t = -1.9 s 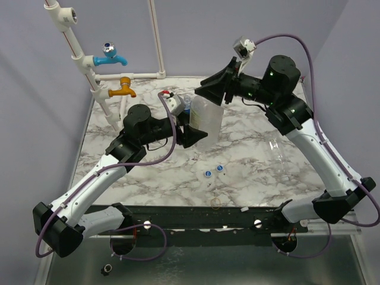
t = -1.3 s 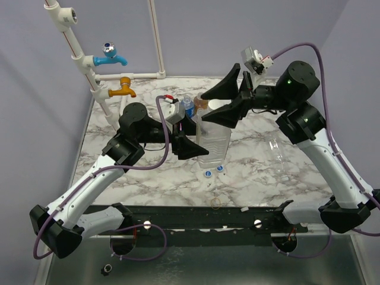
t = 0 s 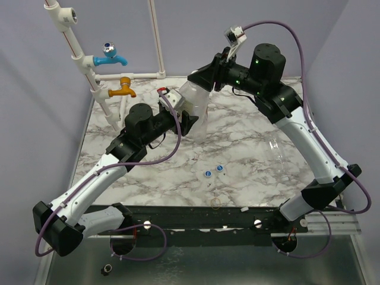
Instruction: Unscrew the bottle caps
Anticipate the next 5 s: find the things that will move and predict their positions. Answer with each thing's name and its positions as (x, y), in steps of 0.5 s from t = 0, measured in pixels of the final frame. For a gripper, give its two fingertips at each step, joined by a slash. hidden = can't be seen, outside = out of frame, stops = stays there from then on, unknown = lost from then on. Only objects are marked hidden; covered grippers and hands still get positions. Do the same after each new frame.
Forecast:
large clear plastic bottle: (194, 103) (203, 114) (212, 135) (204, 117) (198, 108) (200, 112) (204, 117) (210, 132) (201, 140) (193, 138) (191, 137)
white bottle cap: (195, 75) (202, 85) (208, 107) (201, 89) (195, 81) hidden hidden (208, 104) (223, 103) hidden hidden
robot's left gripper: (185, 105)/(198, 116) (197, 115)/(206, 128) (208, 134)/(209, 150) (198, 116)/(207, 129) (192, 112)/(203, 124) (192, 115)/(203, 126) (197, 119)/(206, 130) (206, 131)/(209, 147) (194, 141)/(199, 154) (184, 138)/(192, 151) (183, 137)/(192, 150)
robot's right gripper: (190, 76)/(195, 72) (194, 89)/(198, 82) (202, 115)/(201, 103) (196, 85)/(210, 69) (187, 81)/(202, 71) (185, 86)/(192, 80) (190, 90)/(195, 83) (199, 112)/(198, 102) (212, 107)/(215, 98) (216, 138)/(223, 136) (220, 156)/(227, 155)

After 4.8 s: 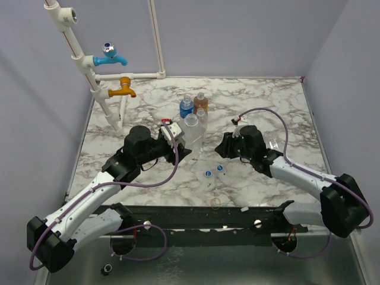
large clear plastic bottle: (191, 137) (192, 136) (192, 136) (194, 137) (194, 138) (192, 139) (190, 140) (182, 135) (174, 127) (172, 126) (171, 124)
robot's left gripper: (183, 137)/(192, 150) (184, 136)/(193, 149) (185, 135)/(193, 148) (187, 137)/(195, 150) (189, 142)/(196, 155) (190, 145)/(197, 158) (173, 128)/(188, 146) (157, 116)/(177, 132) (157, 115)/(178, 131) (159, 115)/(179, 132) (162, 116)/(182, 132)
robot's right gripper: (216, 148)/(223, 147) (223, 160)/(230, 161) (219, 149)/(234, 150) (208, 104)/(221, 90) (194, 123)/(198, 108) (189, 128)/(189, 121) (186, 121)/(189, 115) (169, 116)/(173, 112) (165, 110)/(170, 105) (160, 117)/(171, 106) (171, 101)/(188, 88)

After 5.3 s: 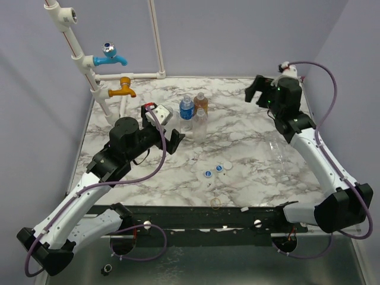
clear ribbed plastic bottle: (277, 156) (277, 156) (278, 155) (267, 144) (251, 107) (216, 103) (202, 114) (188, 125) (185, 124) (185, 113) (188, 110)
blue and white bottle cap: (285, 178) (285, 178) (274, 176) (255, 161) (245, 132) (223, 136) (215, 145) (207, 154) (207, 151) (201, 109) (193, 91)
robot's left gripper: (167, 118)/(185, 134) (171, 118)/(188, 135) (172, 119)/(189, 136) (174, 120)/(190, 138) (182, 117)/(192, 142) (191, 116)/(189, 133) (192, 108)/(191, 118) (192, 111)/(190, 120) (190, 111)/(189, 117) (180, 100)/(187, 114) (186, 118)/(195, 127)
robot's right gripper: (245, 90)/(265, 94) (258, 139)/(277, 149) (270, 146)/(288, 158) (261, 151)/(271, 159) (250, 112)/(257, 116) (214, 109)/(218, 109) (189, 125)/(192, 123) (186, 138)/(189, 135) (184, 129)/(191, 124) (196, 86)/(211, 74) (185, 82)/(198, 72)

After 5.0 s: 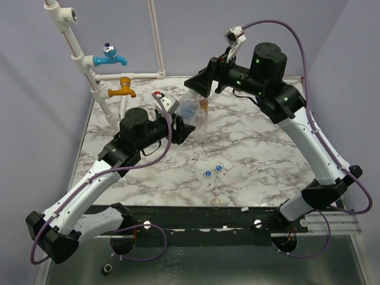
clear ribbed plastic bottle: (188, 110) (187, 110) (188, 110) (190, 112) (192, 113) (192, 113) (191, 113) (191, 116) (191, 118) (186, 108) (191, 114)
blue and white bottle cap: (193, 91) hidden hidden hidden hidden hidden hidden hidden (195, 100) hidden hidden
robot's left gripper: (186, 118)/(195, 127) (186, 118)/(196, 125) (186, 118)/(196, 125) (202, 133)/(205, 145) (196, 121)/(202, 132) (186, 113)/(196, 121) (185, 112)/(195, 119) (201, 128)/(205, 140) (199, 122)/(204, 134) (187, 113)/(196, 121) (189, 115)/(197, 123)
robot's right gripper: (185, 82)/(198, 73) (181, 84)/(190, 77) (179, 85)/(182, 82) (189, 111)/(187, 104) (185, 87)/(195, 70) (177, 80)/(187, 73) (177, 81)/(181, 78) (185, 102)/(185, 96) (183, 91)/(194, 76) (177, 82)/(186, 76) (177, 82)/(181, 79)

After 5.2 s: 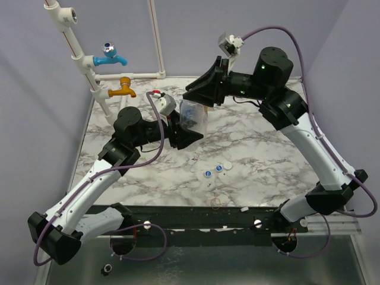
clear ribbed plastic bottle: (192, 116) (195, 123) (190, 110) (185, 105) (187, 107) (191, 112) (191, 113) (184, 105) (190, 115) (194, 123) (190, 113)
blue and white bottle cap: hidden (199, 106) hidden (187, 87) hidden hidden (195, 96) hidden (195, 100) hidden (188, 88)
robot's left gripper: (198, 124)/(203, 134) (203, 135)/(204, 147) (191, 113)/(199, 122) (187, 110)/(196, 119) (192, 117)/(200, 126) (204, 141)/(203, 153) (194, 116)/(200, 126) (185, 111)/(194, 119) (194, 119)/(201, 128) (204, 140)/(203, 153) (193, 117)/(200, 126)
robot's right gripper: (183, 95)/(184, 90) (192, 115)/(189, 92) (182, 79)/(196, 69) (177, 80)/(185, 75) (179, 88)/(182, 84) (194, 121)/(188, 106) (182, 83)/(194, 72) (176, 83)/(184, 78) (179, 91)/(182, 86) (192, 121)/(187, 105) (186, 79)/(200, 67)

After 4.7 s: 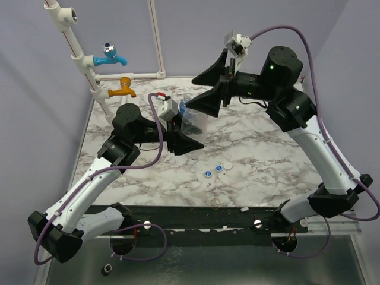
clear ribbed plastic bottle: (194, 123) (187, 107) (185, 105) (185, 106) (194, 124) (192, 116) (186, 106) (183, 104) (182, 105) (186, 107) (198, 128)
blue and white bottle cap: hidden (188, 88) hidden hidden (197, 105) (194, 95) (187, 88) (183, 87) hidden hidden hidden
robot's left gripper: (203, 132)/(204, 144) (188, 113)/(197, 121) (185, 111)/(194, 119) (185, 112)/(194, 120) (203, 129)/(205, 142) (201, 129)/(204, 141) (184, 111)/(193, 119) (180, 109)/(190, 117) (180, 110)/(190, 118) (186, 113)/(195, 121) (204, 132)/(205, 145)
robot's right gripper: (186, 102)/(192, 81) (179, 81)/(193, 72) (176, 84)/(188, 76) (178, 84)/(182, 81) (190, 109)/(190, 101) (190, 115)/(192, 90) (179, 81)/(196, 71) (172, 77)/(185, 72) (171, 82)/(185, 77) (178, 82)/(183, 79) (193, 114)/(192, 106)

